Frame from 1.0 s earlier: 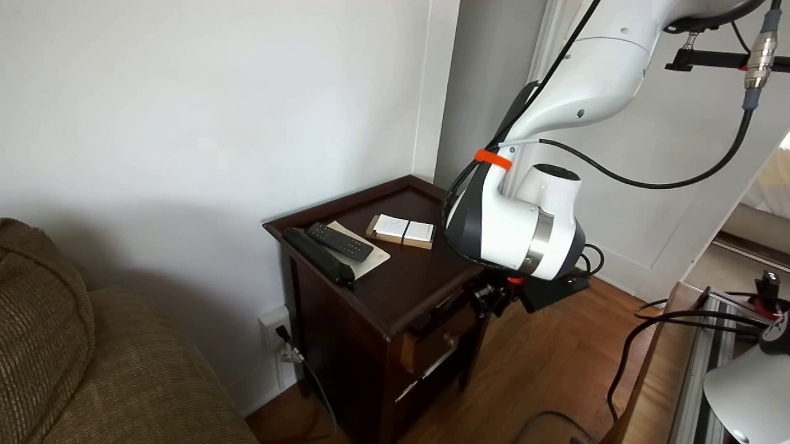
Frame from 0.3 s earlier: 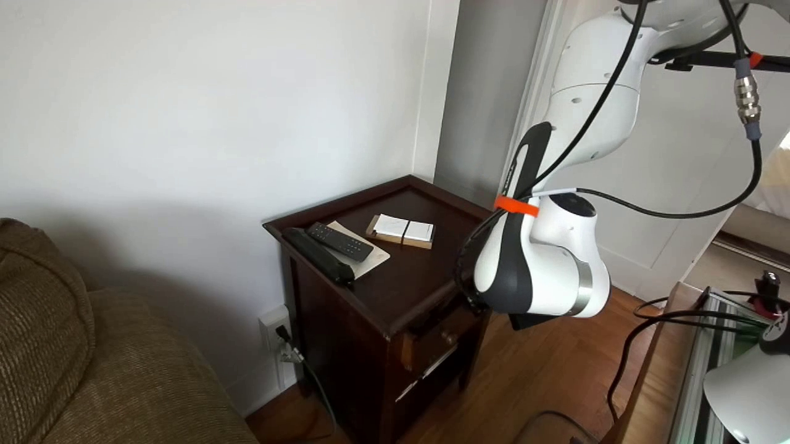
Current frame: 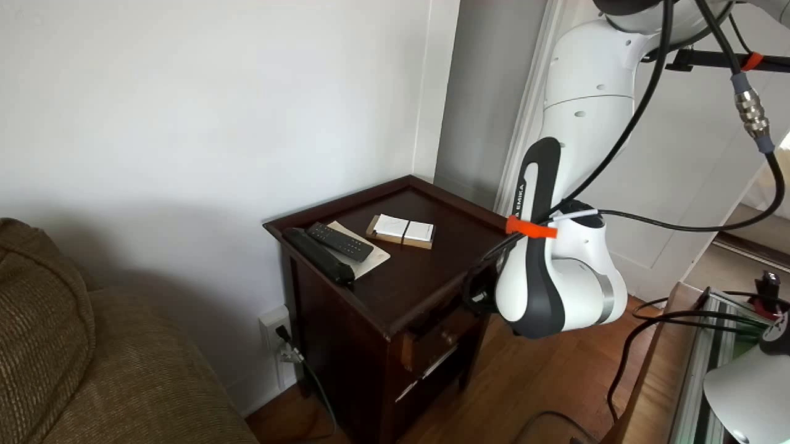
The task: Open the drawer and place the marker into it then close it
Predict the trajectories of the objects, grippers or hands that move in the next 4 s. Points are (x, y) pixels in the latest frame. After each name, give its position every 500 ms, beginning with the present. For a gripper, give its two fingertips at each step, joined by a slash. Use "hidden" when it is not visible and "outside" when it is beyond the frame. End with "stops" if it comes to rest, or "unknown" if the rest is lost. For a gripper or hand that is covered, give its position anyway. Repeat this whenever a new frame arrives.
gripper: (475, 313)/(475, 313) (473, 301)/(472, 301) (485, 304)/(470, 308) (517, 304)/(484, 312) (532, 286)/(497, 297) (518, 257)/(484, 268) (517, 241)/(484, 253) (520, 228)/(486, 242) (517, 222)/(483, 236)

